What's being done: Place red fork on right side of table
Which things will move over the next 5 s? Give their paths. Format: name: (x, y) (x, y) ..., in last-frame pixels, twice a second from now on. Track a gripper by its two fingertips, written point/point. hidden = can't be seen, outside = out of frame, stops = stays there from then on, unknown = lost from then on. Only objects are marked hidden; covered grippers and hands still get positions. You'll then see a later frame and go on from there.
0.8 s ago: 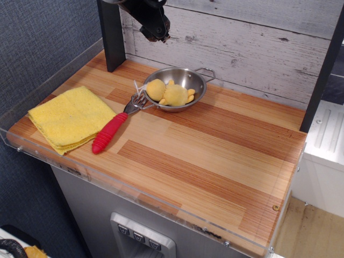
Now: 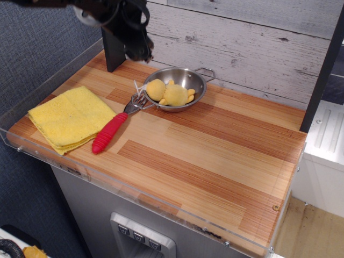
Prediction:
red-handled fork: (118, 122) (118, 122) (118, 122) (118, 122) (118, 122) (118, 122) (117, 122) (116, 122) (109, 96) (137, 72) (184, 70)
black robot gripper: (127, 52)/(135, 60) (104, 77)/(122, 91) (79, 110)/(114, 134) (75, 127)/(112, 142) (73, 137)/(110, 149) (77, 147)/(112, 158) (83, 149)/(110, 157) (88, 148)/(107, 154) (82, 123)/(100, 128) (107, 99)/(124, 106) (150, 96)/(164, 106)

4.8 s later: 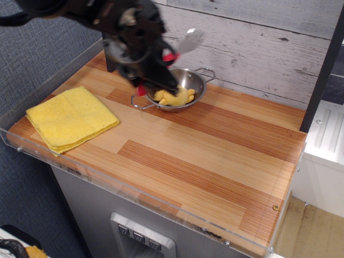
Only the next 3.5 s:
red-handled fork: (168, 60) (208, 85) (228, 112) (220, 139) (216, 148) (212, 149) stops
black robot gripper: (136, 88)/(152, 96) (171, 110)/(184, 121) (188, 133)/(198, 146) (180, 155)/(188, 169) (177, 162)/(185, 176) (171, 159)/(182, 177) (169, 145)/(186, 172) (176, 96)/(192, 118)

